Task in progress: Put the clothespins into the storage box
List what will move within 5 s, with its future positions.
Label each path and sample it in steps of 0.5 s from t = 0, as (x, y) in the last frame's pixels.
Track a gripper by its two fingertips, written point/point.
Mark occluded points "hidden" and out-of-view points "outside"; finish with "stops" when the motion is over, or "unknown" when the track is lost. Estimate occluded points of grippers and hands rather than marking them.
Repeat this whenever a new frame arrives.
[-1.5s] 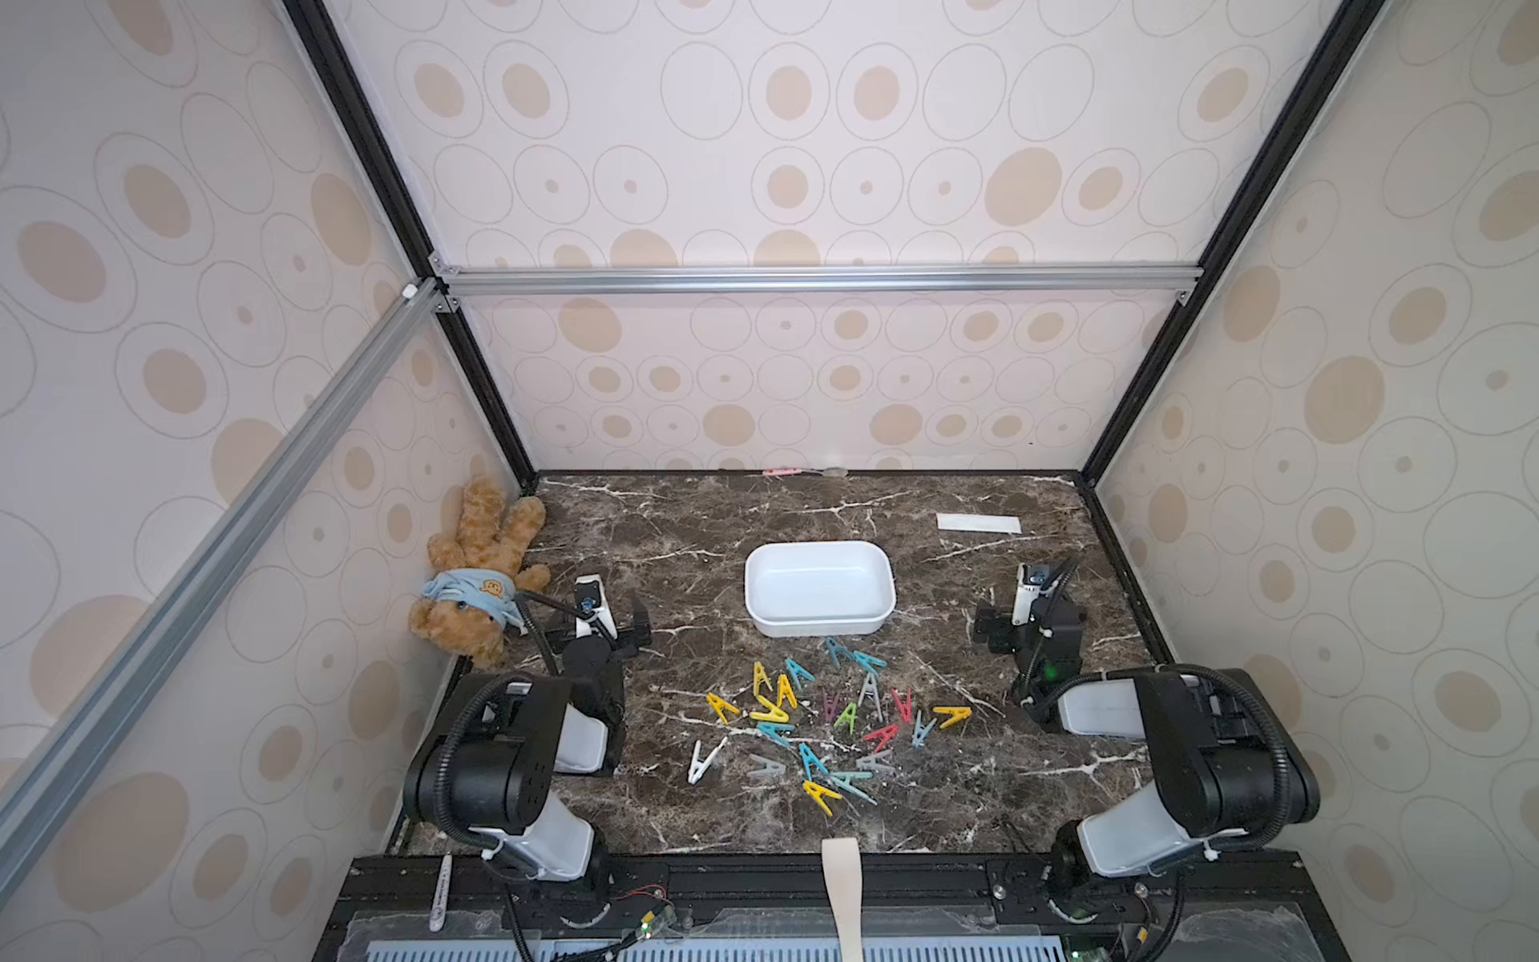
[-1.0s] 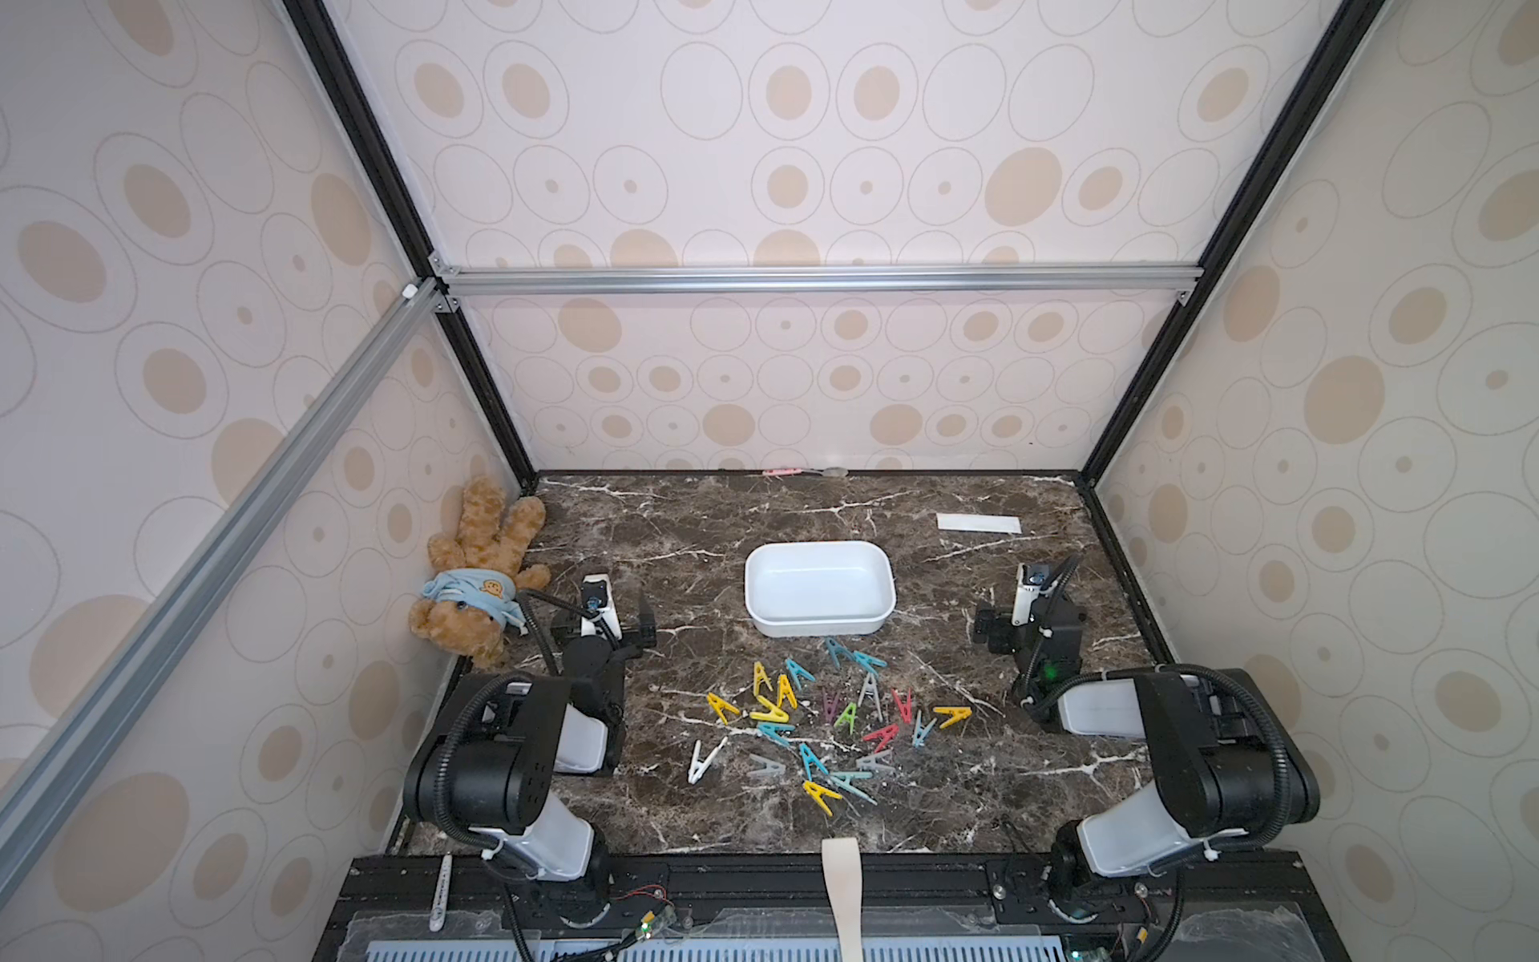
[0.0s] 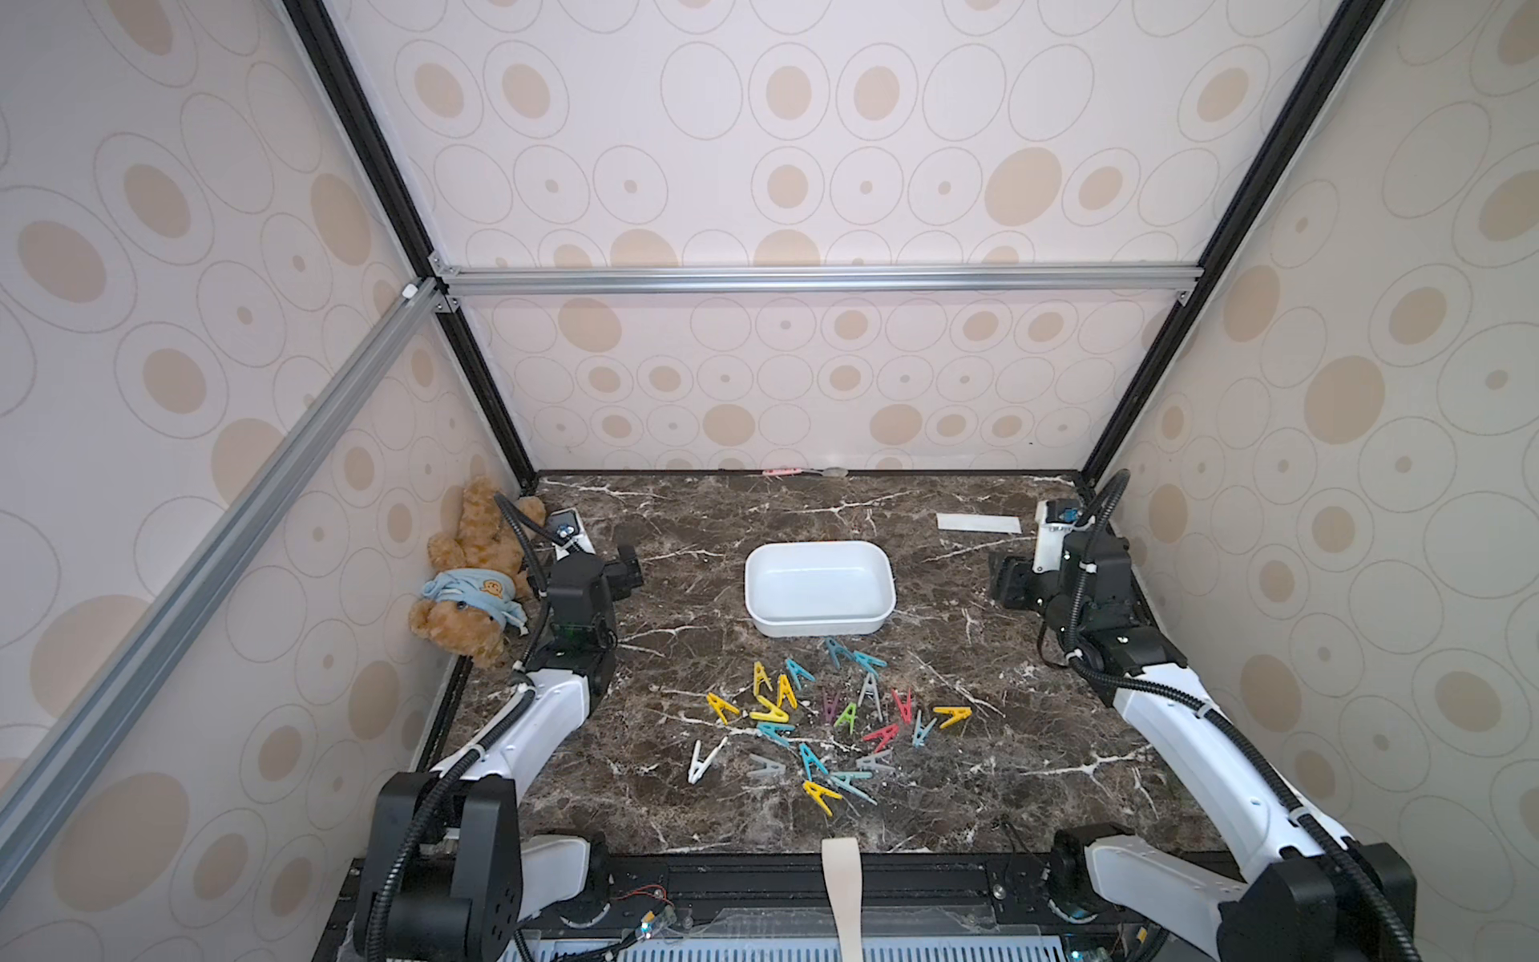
white clothespin: (702, 762) (702, 762) (702, 762) (702, 762) (702, 762) (702, 762) (702, 762) (711, 737) (753, 639) (792, 577) (802, 578)
robot's left gripper: (556, 556)/(619, 540) (631, 606)/(675, 600) (697, 699)/(717, 700) (688, 741)/(706, 739) (692, 745)/(710, 742) (697, 741)/(711, 739) (692, 750)/(702, 749) (696, 742)/(699, 742) (751, 604)/(754, 604) (791, 555)/(793, 555) (790, 569)/(795, 569)
robot's right gripper: (995, 551)/(1038, 553) (918, 686)/(949, 682) (901, 688)/(928, 686) (882, 667)/(907, 664) (872, 666)/(896, 664) (872, 665)/(896, 663) (875, 670)/(897, 667) (878, 668)/(898, 665) (877, 638)/(898, 634) (928, 652)/(953, 651) (946, 681)/(974, 684)

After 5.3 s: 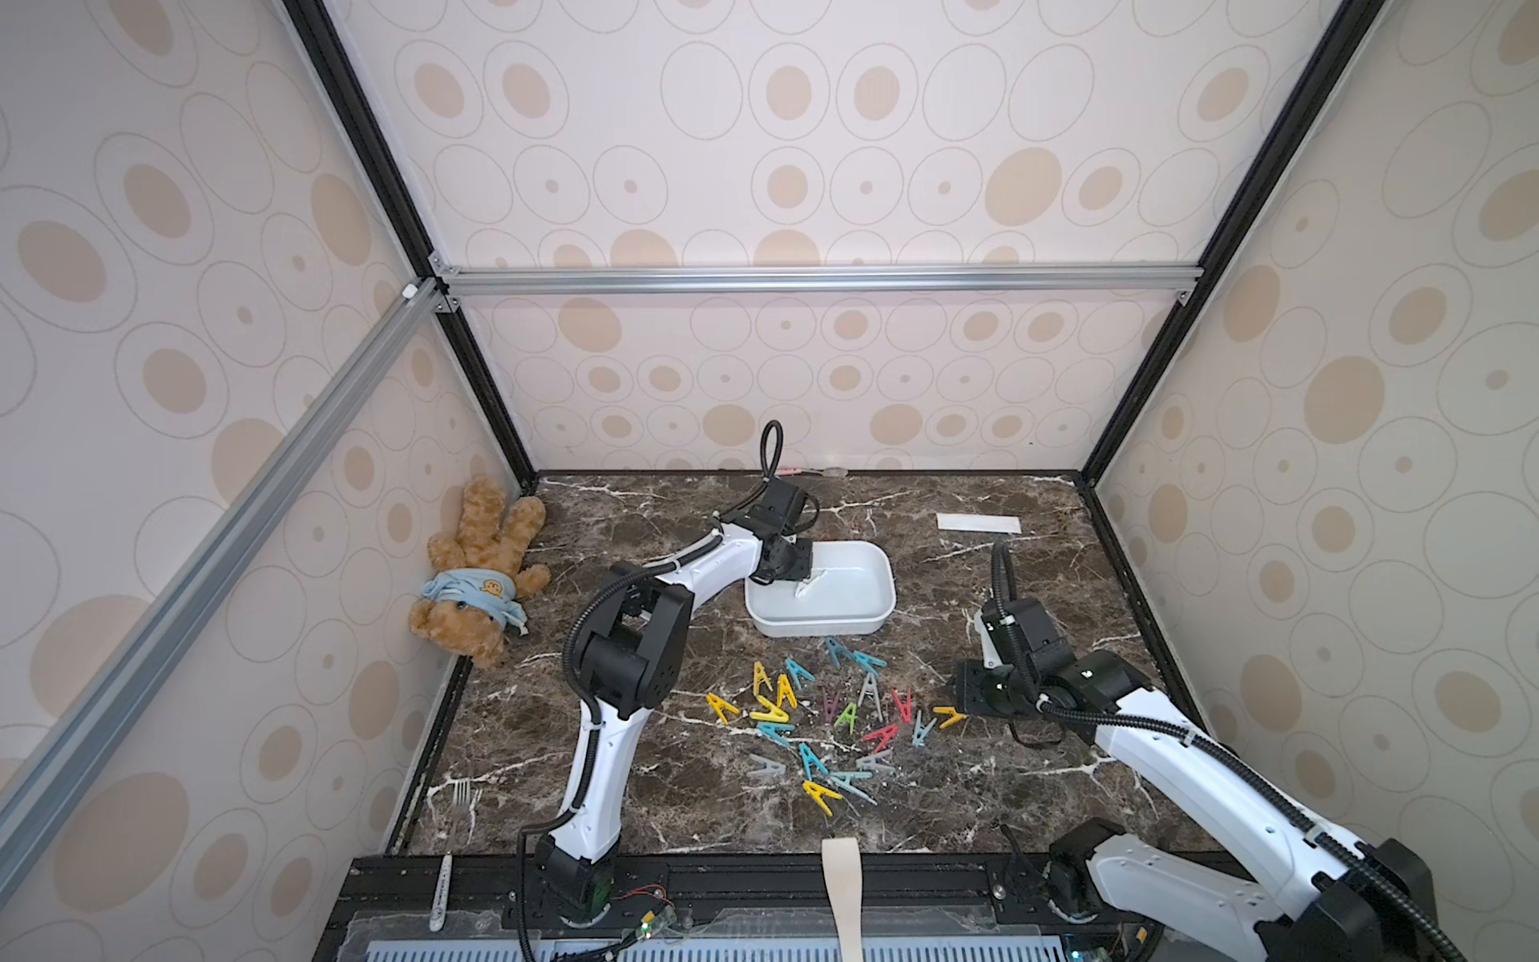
yellow clothespin: (952, 714) (952, 714) hidden (952, 714) hidden hidden hidden hidden (860, 561) (825, 577) (825, 587)
robot's left gripper: (787, 565)/(800, 566) (774, 521)/(799, 522) (746, 565)/(773, 566) (744, 564)/(771, 565) (738, 565)/(766, 566) (738, 567)/(766, 567) (738, 568)/(765, 567) (736, 570)/(763, 569) (710, 603)/(738, 601) (697, 632)/(725, 627) (693, 645)/(722, 640)
robot's right gripper: (948, 685)/(975, 689) (956, 719)/(981, 728) (943, 718)/(968, 728) (941, 702)/(962, 710) (943, 704)/(961, 711) (952, 716)/(968, 720) (963, 721)/(964, 721) (952, 634)/(953, 634) (857, 563)/(858, 563) (829, 579)/(830, 579) (823, 573)/(831, 572)

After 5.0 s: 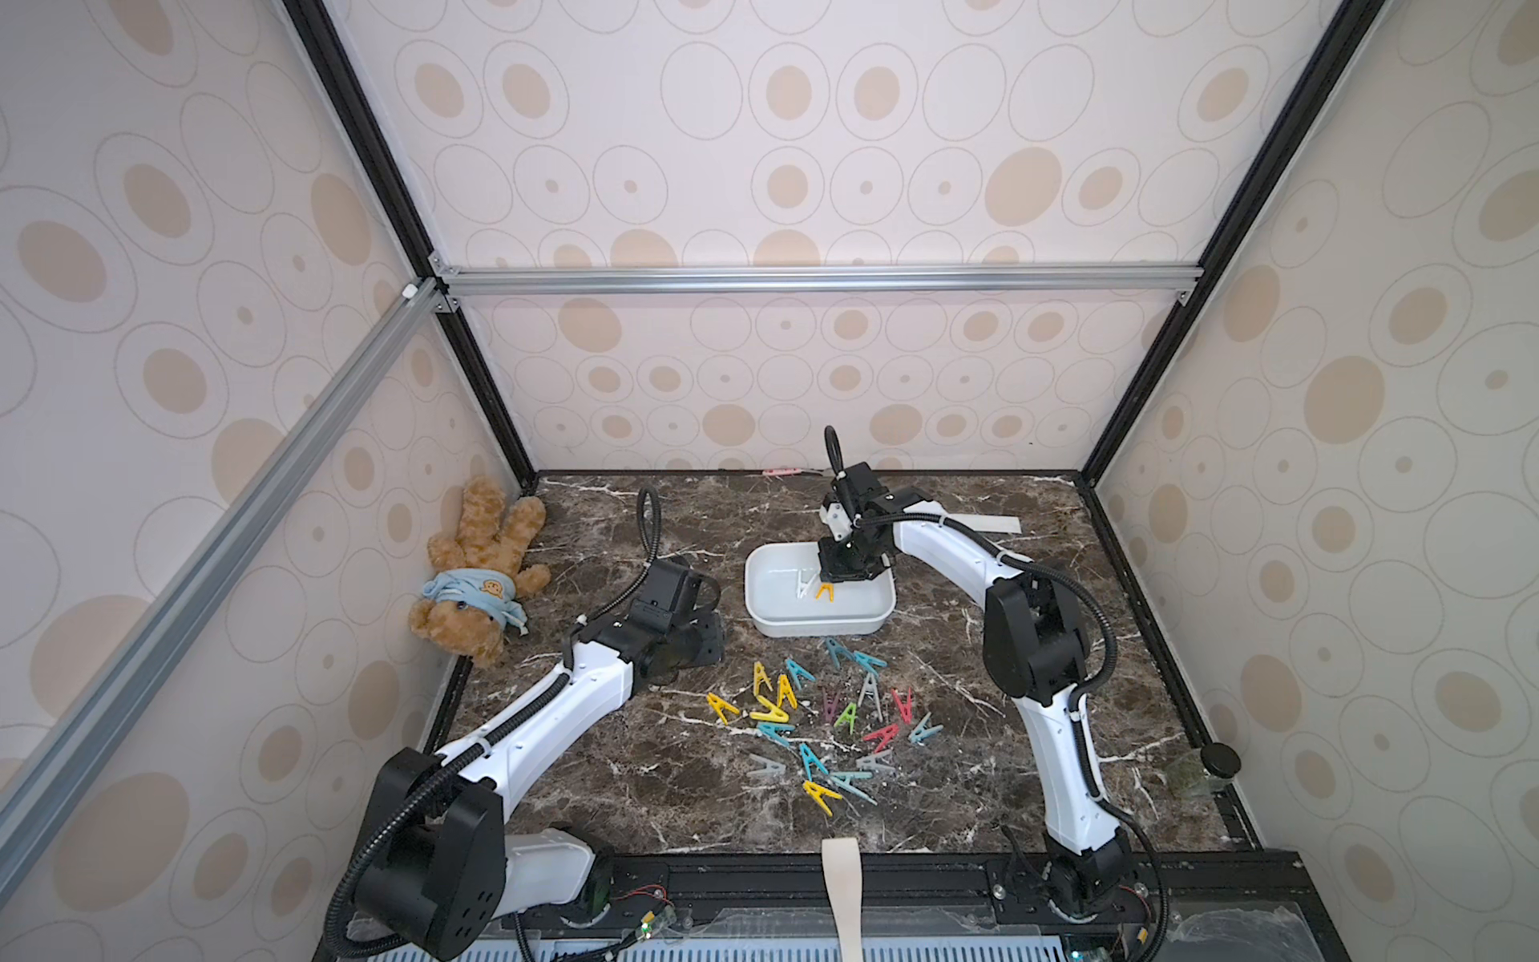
yellow clothespin: (721, 707) (721, 707) hidden hidden hidden hidden hidden hidden hidden hidden (806, 577)
robot's left gripper: (693, 643)/(722, 638) (703, 699)/(726, 696) (709, 725)/(730, 722) (713, 722)/(727, 721) (720, 711)/(722, 711) (733, 671)/(734, 670) (781, 595)/(782, 595) (798, 572)/(799, 572) (792, 575)/(801, 576) (779, 552)/(803, 555) (747, 601)/(776, 606)
robot's right gripper: (822, 573)/(831, 573) (833, 555)/(843, 554) (823, 575)/(832, 574) (822, 579)/(831, 577) (824, 578)/(833, 577) (829, 572)/(838, 570) (856, 580)/(865, 578) (890, 621)/(899, 620) (911, 668)/(923, 667) (923, 707)/(938, 708) (916, 719)/(934, 722)

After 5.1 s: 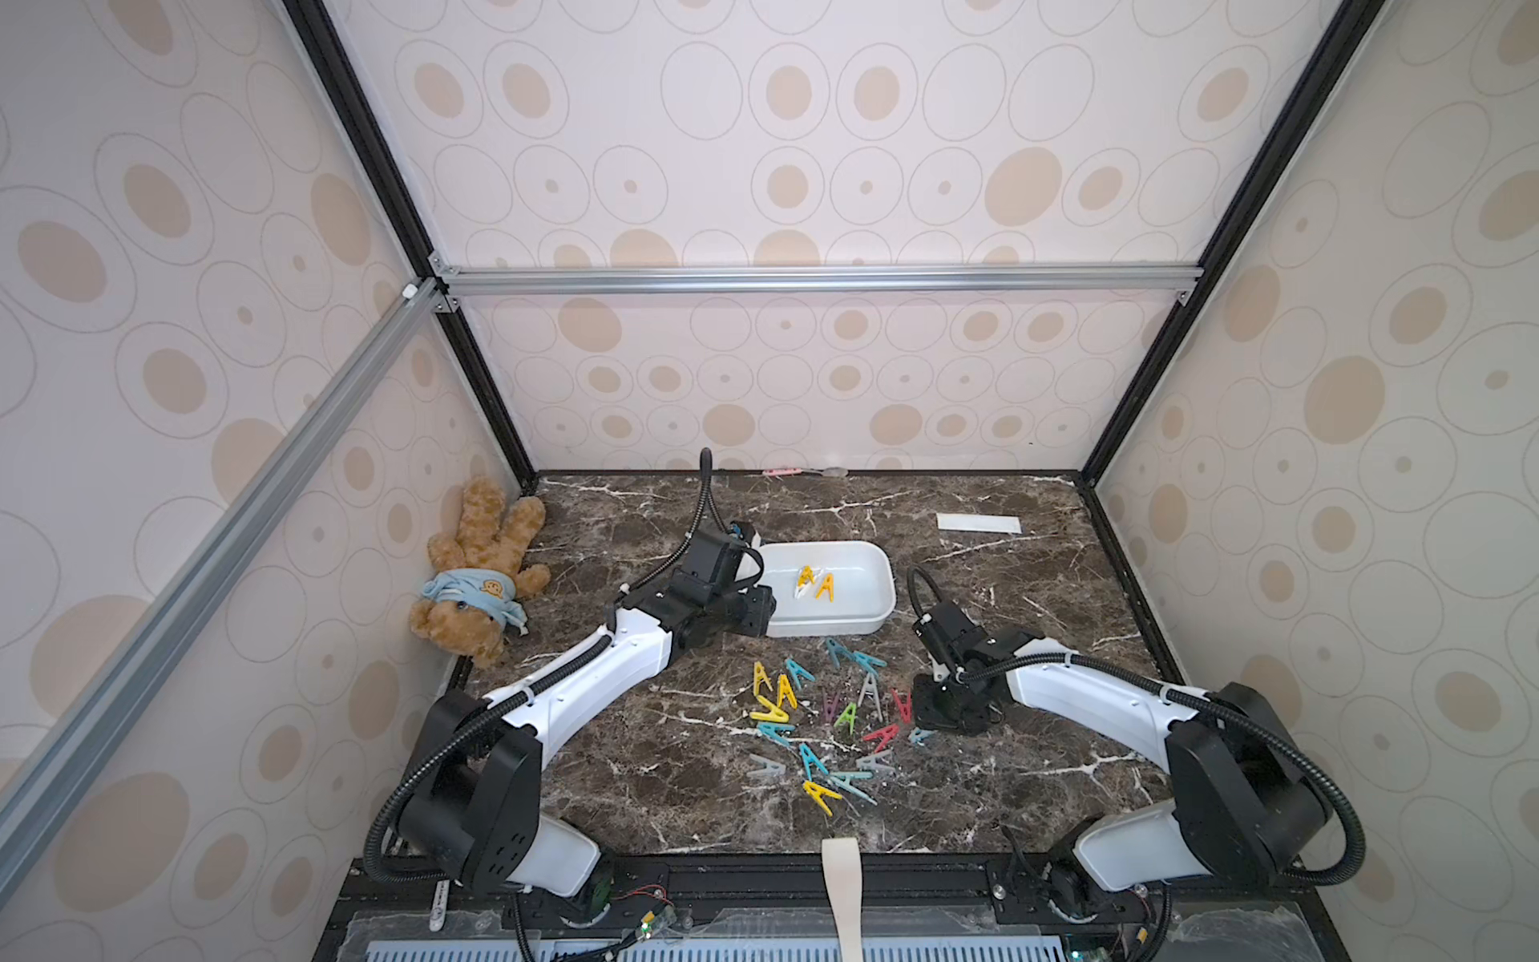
pale blue clothespin: (923, 729) (926, 728) (928, 727) (890, 640) (845, 583) stops
robot's left gripper: (745, 600)/(774, 606) (740, 599)/(769, 604) (736, 599)/(765, 603) (730, 605)/(758, 607) (713, 629)/(742, 627) (710, 643)/(739, 639) (716, 651)/(747, 647) (775, 689)/(803, 693) (808, 801)/(837, 808) (809, 819)/(839, 826) (808, 807)/(833, 811)
robot's right gripper: (916, 719)/(934, 722) (915, 715)/(932, 718) (920, 712)/(920, 712) (882, 620)/(882, 620) (828, 560)/(829, 560) (845, 565)/(847, 565) (842, 564)/(849, 563) (869, 593)/(881, 591) (875, 619)/(887, 617) stops

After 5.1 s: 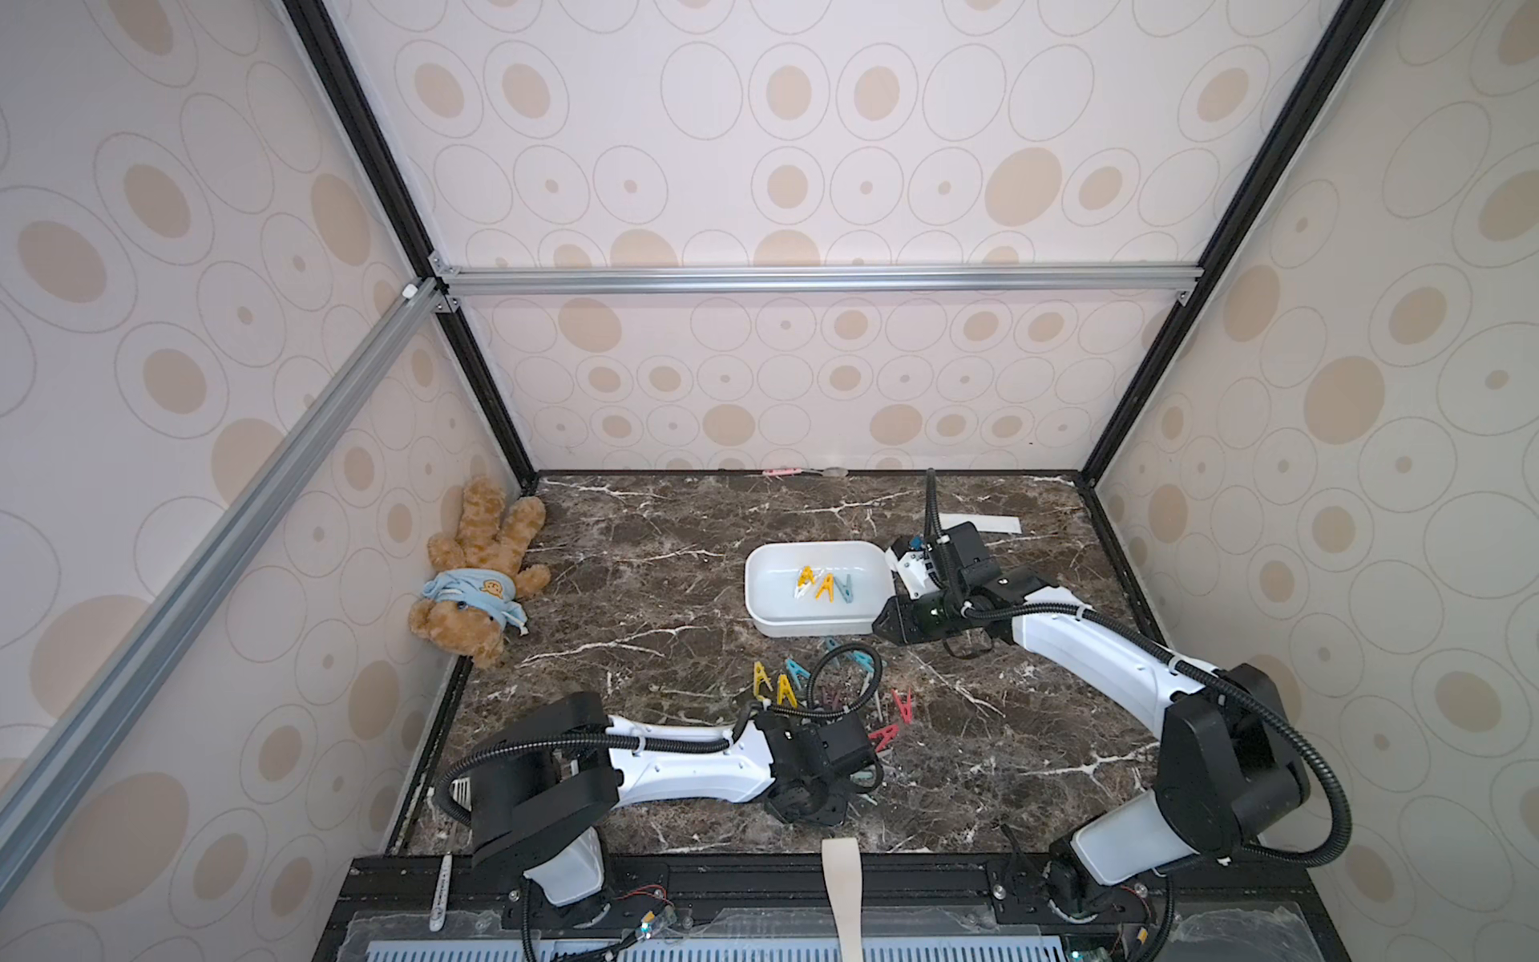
robot's left gripper: (809, 807)/(833, 811) (810, 805)/(818, 806) (803, 782)/(805, 782) (789, 664)/(791, 664) (797, 571)/(798, 571) (794, 575)/(795, 575) (785, 578)/(795, 579) (774, 553)/(797, 555) (739, 592)/(764, 594) stops
robot's right gripper: (874, 625)/(885, 623) (874, 625)/(885, 623) (874, 623)/(886, 621) (880, 617)/(892, 616) (900, 640)/(912, 639) (905, 663)/(921, 663) (905, 669)/(922, 669) (906, 668)/(923, 669) (911, 669)/(928, 671) (905, 689)/(920, 690) (903, 688)/(909, 689)

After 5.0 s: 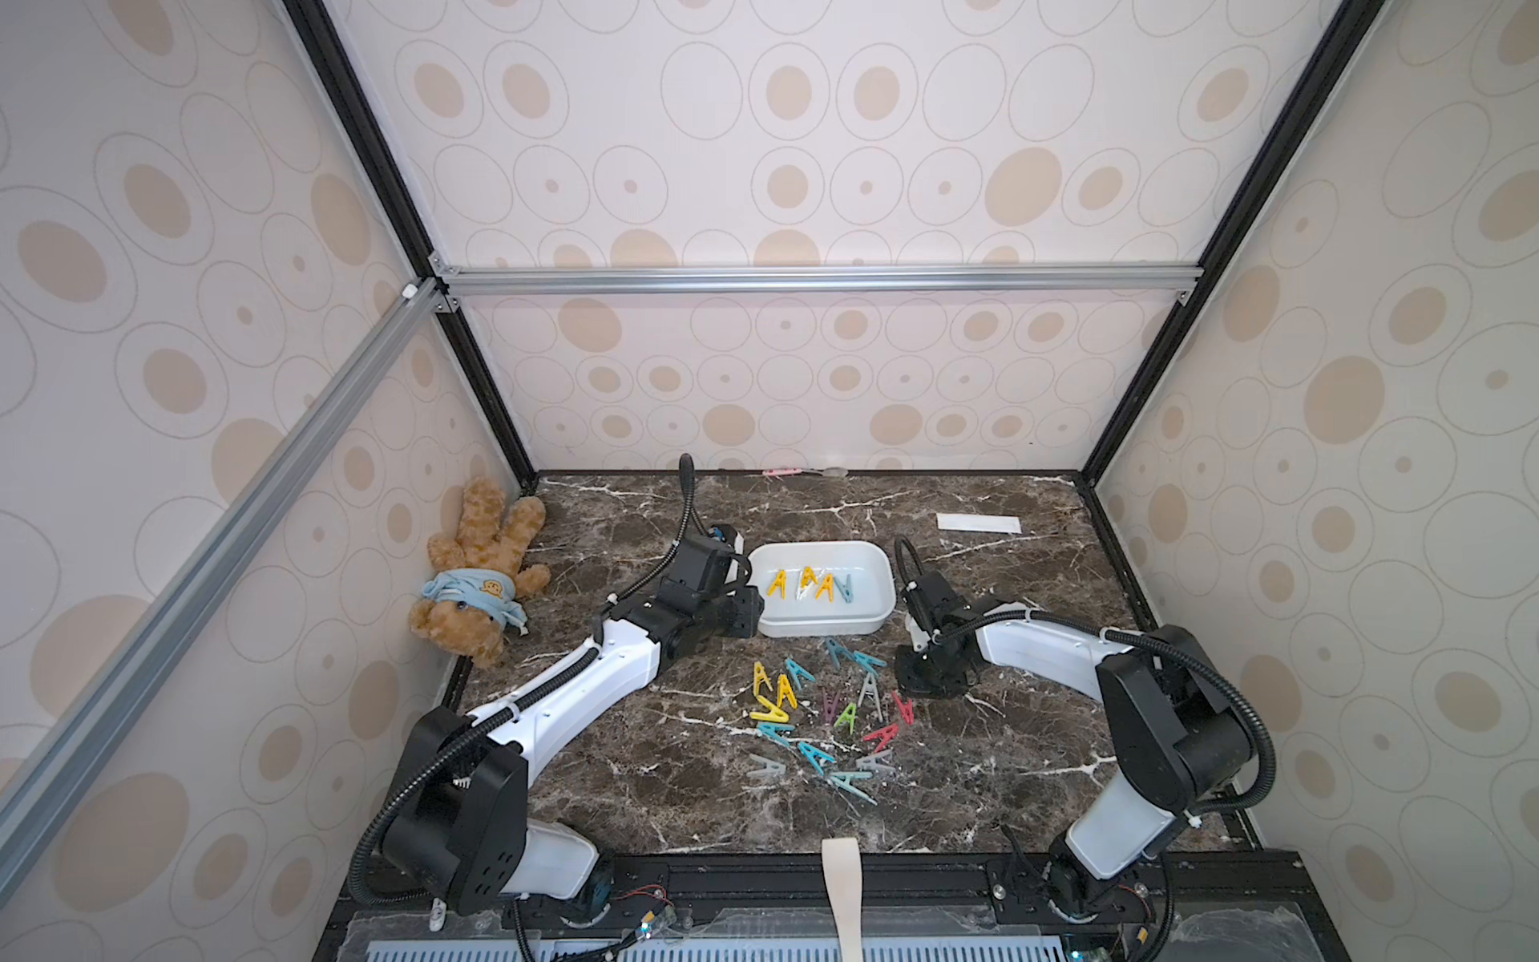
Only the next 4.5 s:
red clothespin: (902, 707) (902, 707) (899, 707) (897, 673) (860, 603) (854, 575) stops
robot's left gripper: (734, 602)/(761, 604) (734, 604)/(760, 606) (730, 607)/(757, 609) (728, 606)/(755, 607) (717, 622)/(743, 622) (701, 648)/(728, 648) (707, 663)/(735, 662) (734, 683)/(759, 685) (748, 680)/(767, 682) (748, 682)/(764, 684)
robot's right gripper: (903, 688)/(909, 689) (901, 691)/(908, 691) (902, 693)/(903, 693) (902, 663)/(902, 663) (859, 576)/(859, 576) (856, 561)/(856, 561) (857, 561)/(861, 561) (861, 574)/(868, 574) (865, 601)/(872, 600) (861, 599)/(868, 598)

